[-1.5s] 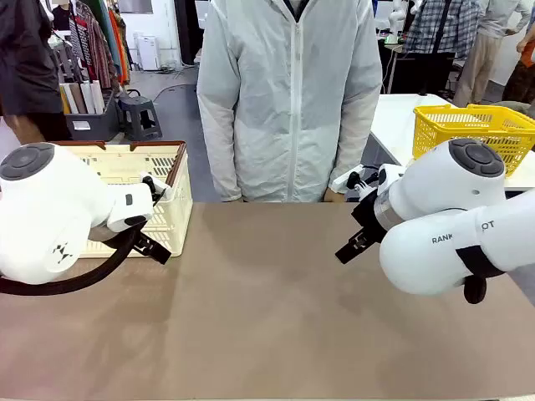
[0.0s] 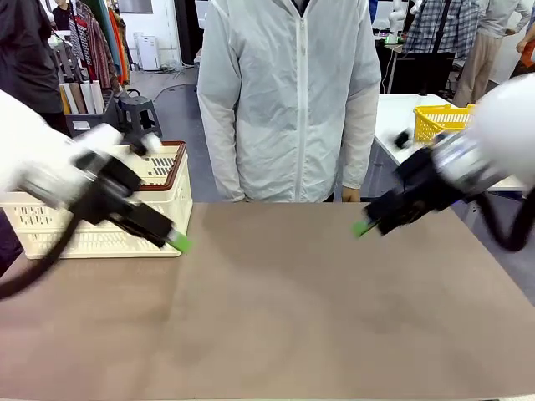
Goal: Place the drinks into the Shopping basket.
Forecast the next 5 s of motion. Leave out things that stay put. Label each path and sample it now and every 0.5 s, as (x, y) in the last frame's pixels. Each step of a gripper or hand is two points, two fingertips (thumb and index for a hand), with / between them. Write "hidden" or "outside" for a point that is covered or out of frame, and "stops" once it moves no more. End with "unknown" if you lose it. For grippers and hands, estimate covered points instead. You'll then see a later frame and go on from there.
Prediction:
blue Pocari Sweat can: hidden hidden hidden hidden (422, 121) (324, 170) (237, 251) (190, 301) stops
hand on the left: (248, 214)/(243, 224) (244, 213)/(239, 224) (239, 213)/(234, 224) (242, 215)/(237, 225) (300, 172)/(302, 185) (321, 166)/(325, 178) (251, 243)/(232, 264) (204, 308)/(163, 296) (207, 312)/(148, 303) (211, 314)/(145, 304) (208, 292)/(147, 289)
hand on the right: (344, 201)/(349, 210) (390, 160)/(399, 163) (437, 118)/(449, 117) (456, 140)/(469, 143) (426, 114)/(446, 112) (337, 141)/(349, 155) (331, 190)/(334, 196) (342, 194)/(341, 200) (340, 197)/(342, 203) stops
robot's left gripper: (189, 251)/(169, 245) outside outside outside outside outside outside outside outside outside (83, 201)/(55, 224)
robot's right gripper: (375, 234)/(350, 234) (523, 178)/(533, 139) outside stops

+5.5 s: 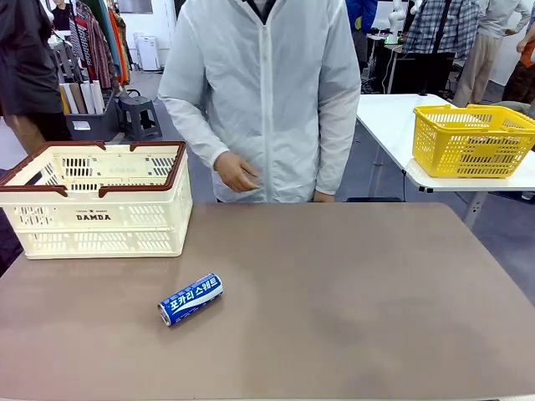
blue Pocari Sweat can: (191, 299) (191, 299) (191, 299) (191, 299) (191, 299) (191, 299) (190, 299) (189, 298) (188, 297) (180, 291) (151, 268)
blue Pocari Sweat can: hidden hidden hidden hidden hidden hidden (463, 152) (433, 218) (403, 285) (397, 294) (394, 297)
hand on the left: (258, 175)/(257, 187) outside outside outside outside (238, 214)/(233, 224) (242, 212)/(237, 222) (241, 206)/(236, 216) (240, 200)/(235, 210) stops
hand on the right: (315, 206)/(320, 214) (314, 203)/(319, 211) (326, 190)/(332, 197) (396, 137)/(406, 136) (447, 118)/(460, 116) (461, 134)/(477, 135) (452, 156)/(472, 154) (430, 227)/(453, 218) (408, 298)/(433, 283) (394, 308)/(432, 301) (379, 305)/(436, 306)
robot's left gripper: outside outside (95, 215)/(54, 226) (174, 250)/(131, 251) (195, 253)/(153, 257) (193, 277)/(162, 262) (192, 287)/(172, 264) (202, 305)/(183, 283) (204, 305)/(190, 287) (197, 302)/(187, 290) (178, 281)/(166, 272)

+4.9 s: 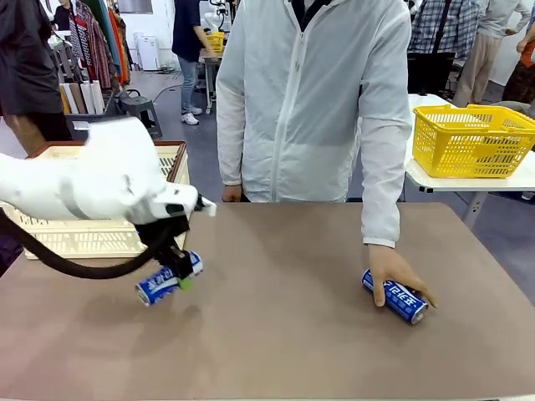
blue Pocari Sweat can: (169, 278) (82, 229) (86, 198) (89, 168) (93, 137) (107, 157) (122, 177) (136, 200) (149, 215) (157, 215) hidden
hand on the left: (238, 201)/(233, 211) (237, 200)/(232, 209) (233, 203)/(227, 212) (229, 206)/(223, 216) (225, 209)/(219, 220) (218, 210)/(213, 220) (212, 211)/(207, 221) outside outside outside outside
hand on the right: (380, 305)/(436, 307) (375, 303)/(436, 306) (359, 268)/(402, 271) (343, 234)/(368, 236) (327, 199)/(334, 201) (322, 205)/(328, 210) (317, 210)/(322, 219) (334, 204)/(339, 209) (390, 163)/(399, 163) (458, 115)/(473, 112) (470, 125)/(485, 122)
robot's left gripper: (187, 288)/(176, 277) (107, 231)/(91, 229) (85, 198)/(64, 203) (88, 177)/(67, 182) (116, 139)/(97, 145) (136, 167)/(118, 173) (141, 189)/(123, 194) (142, 189)/(121, 194) (141, 172)/(109, 180) (99, 123)/(78, 150) (15, 195)/(23, 226)

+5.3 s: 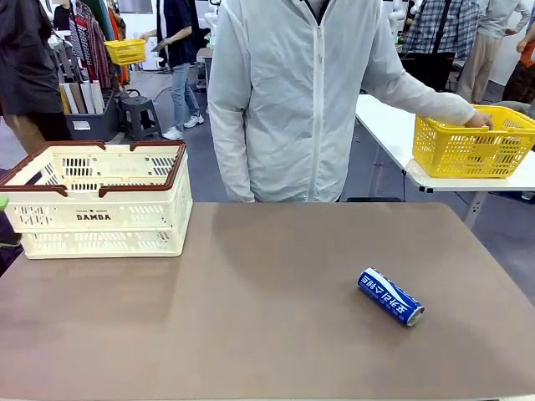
green soda can: hidden (481, 82) (404, 124) (298, 155) (271, 184) (269, 238) (272, 262) (273, 264) (273, 266) (274, 268) (274, 272)
hand on the left: outside outside (256, 200)/(250, 212) (275, 149)/(267, 168) (271, 174)/(275, 193) (274, 229)/(279, 252) (279, 253)/(285, 279) (280, 255)/(288, 282) (281, 256)/(287, 282) stops
hand on the right: (476, 132)/(492, 128) (488, 65)/(493, 53) (408, 102)/(424, 115) (297, 133)/(306, 154) (302, 167)/(306, 180) (328, 195)/(331, 201) (335, 200)/(340, 206) stops
robot's right gripper: outside outside outside (496, 219)/(476, 199) (430, 231)/(402, 237) (426, 250)/(396, 257) (435, 253)/(406, 258) (488, 254)/(460, 254) (441, 255)/(414, 260) (428, 263)/(397, 267) (516, 257)/(477, 249)

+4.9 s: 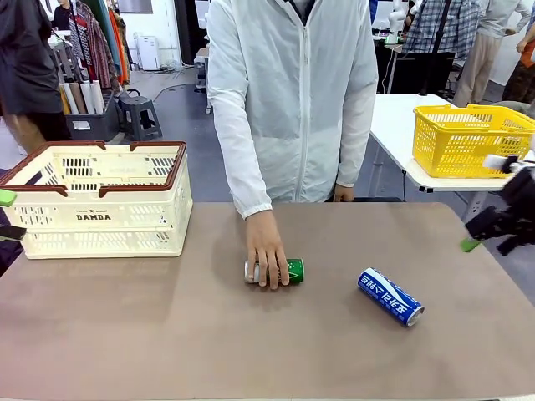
blue Pocari Sweat can: (391, 297) (391, 297) (391, 297) (391, 297) (391, 297) (391, 297) (391, 297) (391, 297) (393, 293) (412, 273) (444, 246)
hand on the left: (280, 259)/(285, 284) (283, 265)/(289, 291) (268, 242)/(270, 263) (244, 203)/(237, 213) (215, 212)/(210, 222) (209, 213)/(204, 223) (214, 213)/(208, 223) (226, 213)/(221, 223) (237, 213)/(232, 223) outside outside
hand on the right: (337, 200)/(342, 207) (339, 200)/(344, 206) (332, 202)/(337, 209) (322, 206)/(327, 215) (310, 208)/(315, 216) (309, 207)/(314, 215) (311, 204)/(316, 213) (319, 200)/(325, 208) (352, 173)/(362, 175) (422, 129)/(437, 129) (478, 127)/(492, 130)
robot's right gripper: (505, 255)/(467, 248) (490, 257)/(453, 249) (418, 250)/(384, 251) (408, 244)/(375, 244) (423, 259)/(390, 264) (406, 269)/(385, 287) (401, 275)/(382, 293) (392, 291)/(373, 309) (388, 297)/(376, 307) (393, 289)/(384, 295) (442, 254)/(427, 258)

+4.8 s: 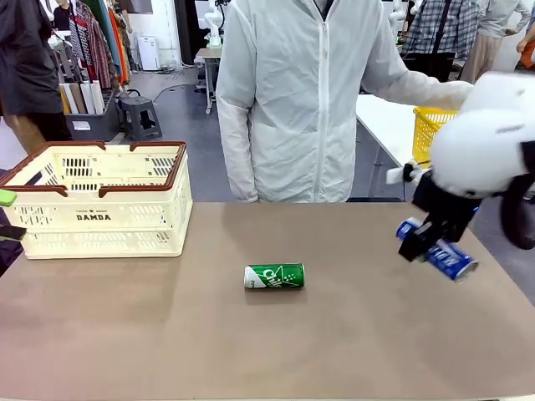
blue Pocari Sweat can: (437, 250) (453, 241) (335, 251) (222, 269) (173, 321) (183, 333) (183, 339) (178, 342) stops
dark green can with silver top: hidden hidden hidden hidden hidden (321, 86) (315, 88) (308, 90) stops
hand on the left: outside (260, 212)/(255, 222) outside outside outside outside outside (248, 211)/(242, 221) stops
hand on the right: (476, 122)/(490, 124) (481, 135)/(494, 139) (479, 128)/(493, 129) outside outside (316, 71)/(308, 86) (315, 76)/(301, 91) (313, 79)/(294, 95) stops
robot's right gripper: (423, 265)/(410, 269) (442, 254)/(427, 258) (352, 255)/(338, 256) (220, 276)/(201, 276) (178, 322)/(158, 327) (190, 337)/(170, 340) (190, 344)/(171, 345) (196, 341)/(163, 343) (203, 335)/(159, 337) (202, 317)/(157, 317) (286, 271)/(236, 253)

